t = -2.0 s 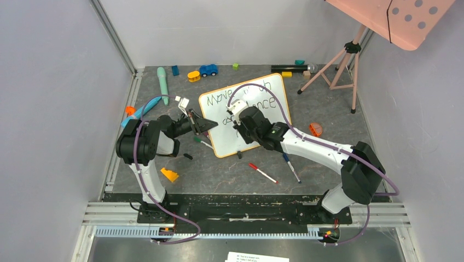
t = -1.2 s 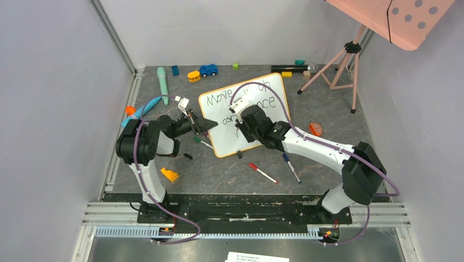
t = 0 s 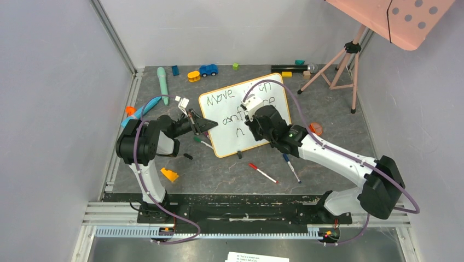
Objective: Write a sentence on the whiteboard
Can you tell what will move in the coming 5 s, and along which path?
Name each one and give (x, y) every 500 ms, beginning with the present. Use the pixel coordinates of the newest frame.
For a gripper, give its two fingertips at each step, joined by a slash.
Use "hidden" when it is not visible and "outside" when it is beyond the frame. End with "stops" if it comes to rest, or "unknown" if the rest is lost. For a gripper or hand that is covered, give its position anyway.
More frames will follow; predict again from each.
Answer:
white marker with black tip: (246, 122) (244, 125) (245, 124) (244, 123) (245, 127) (246, 127) (244, 123) (249, 119) (255, 115) stops
robot's right gripper: (252, 126)/(252, 126) (252, 131)/(253, 130) (254, 128)/(255, 127) (254, 128)/(254, 127) (254, 133)/(255, 133) (258, 132)/(259, 132) (256, 128)/(257, 127) (254, 127)/(255, 127) (262, 121)/(263, 120) stops

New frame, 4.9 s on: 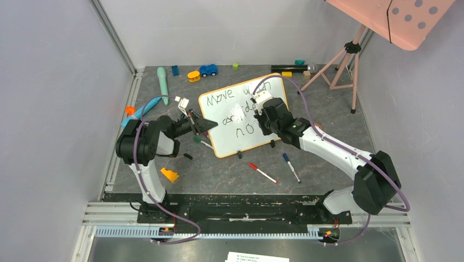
white marker with black tip: (256, 116) (258, 123) (258, 117) (257, 116) (260, 120) (261, 116) (263, 110) (265, 107) (266, 104) (266, 102) (267, 99)
robot's left gripper: (217, 123)/(217, 123) (217, 123)/(217, 123) (217, 123)/(217, 123) (217, 123)/(217, 123) (217, 123)/(217, 123) (217, 123)/(217, 123) (217, 123)/(217, 123) (217, 122)/(217, 123) (213, 120)/(218, 126) (205, 120)/(213, 125) (185, 117)/(197, 119)
robot's right gripper: (261, 124)/(262, 123) (264, 131)/(265, 130) (265, 126)/(266, 126) (264, 123)/(265, 123) (267, 129)/(268, 128) (270, 124)/(271, 124) (271, 119)/(271, 118) (271, 113)/(272, 113) (272, 110)/(273, 110) (272, 105)/(273, 105) (271, 104)/(272, 103)

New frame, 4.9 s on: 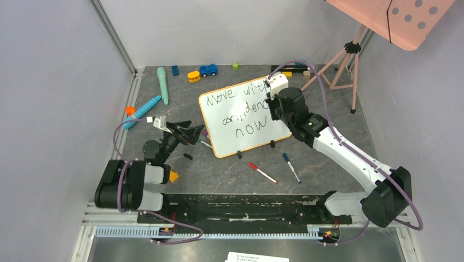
white marker with black tip: (267, 100) (270, 94) (275, 96) (276, 108) (276, 107) (275, 107) (274, 107) (247, 114) (230, 121) (225, 123) (224, 123)
black marker cap: (188, 156) (188, 156) (188, 156) (188, 156) (188, 156) (188, 156) (189, 156) (194, 143) (201, 123) (207, 119) (209, 119)
robot's left gripper: (191, 121)/(202, 124) (173, 112)/(187, 103) (164, 148)/(178, 134) (175, 162)/(185, 147) (181, 167)/(189, 154) (183, 163)/(187, 155) (188, 155)/(188, 155) (192, 142)/(192, 142) (199, 121)/(199, 121) (205, 118)/(205, 118) (206, 117)/(206, 117)
robot's right gripper: (271, 104)/(272, 103) (270, 93)/(271, 93) (275, 94)/(276, 93) (274, 106)/(275, 106) (274, 104)/(275, 104) (275, 104)/(276, 103) (273, 105)/(274, 104) (246, 112)/(247, 112) (227, 121)/(228, 120) (221, 124)/(222, 124) (224, 121)/(225, 121)

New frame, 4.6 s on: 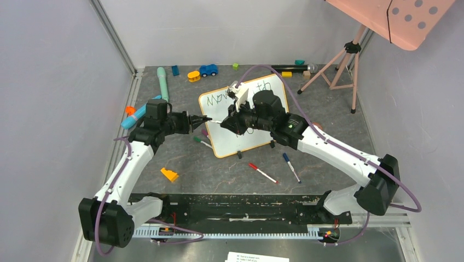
white marker with black tip: (224, 123) (224, 123) (225, 122) (225, 122) (227, 120) (243, 129) (266, 144) (269, 146) (272, 154) (269, 161) (267, 159)
black marker cap: (208, 119) (209, 119) (210, 119) (211, 119) (214, 117) (230, 127) (255, 142) (259, 142) (263, 150) (258, 159) (255, 156)
robot's left gripper: (206, 118)/(206, 118) (207, 117)/(207, 117) (208, 118)/(208, 118) (210, 119)/(210, 119) (216, 115)/(216, 115) (217, 125)/(216, 119) (203, 136)/(211, 117) (189, 138)/(202, 124) (185, 138)/(199, 126) (180, 140)/(195, 130) (176, 141)/(192, 132)
robot's right gripper: (222, 123)/(222, 123) (224, 121)/(225, 120) (223, 122)/(224, 121) (220, 121)/(220, 120) (221, 118)/(222, 117) (223, 121)/(224, 120) (263, 147)/(264, 146) (273, 160)/(274, 159) (276, 164)/(277, 164) (263, 160)/(265, 158) (275, 146)/(292, 141)

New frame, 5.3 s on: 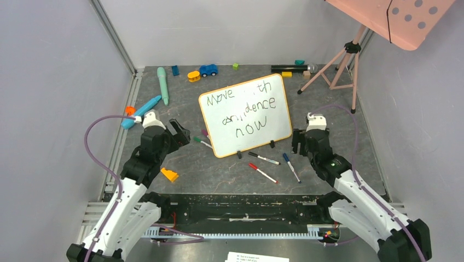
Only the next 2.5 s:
robot's left gripper: (170, 140)/(188, 131) (164, 139)/(183, 132) (158, 130)/(177, 125) (161, 128)/(179, 124) (164, 125)/(183, 123) (165, 125)/(184, 123)
robot's right gripper: (295, 141)/(313, 141) (319, 142)/(336, 147) (313, 138)/(332, 140) (310, 130)/(332, 131) (311, 126)/(333, 128) (311, 126)/(333, 127)

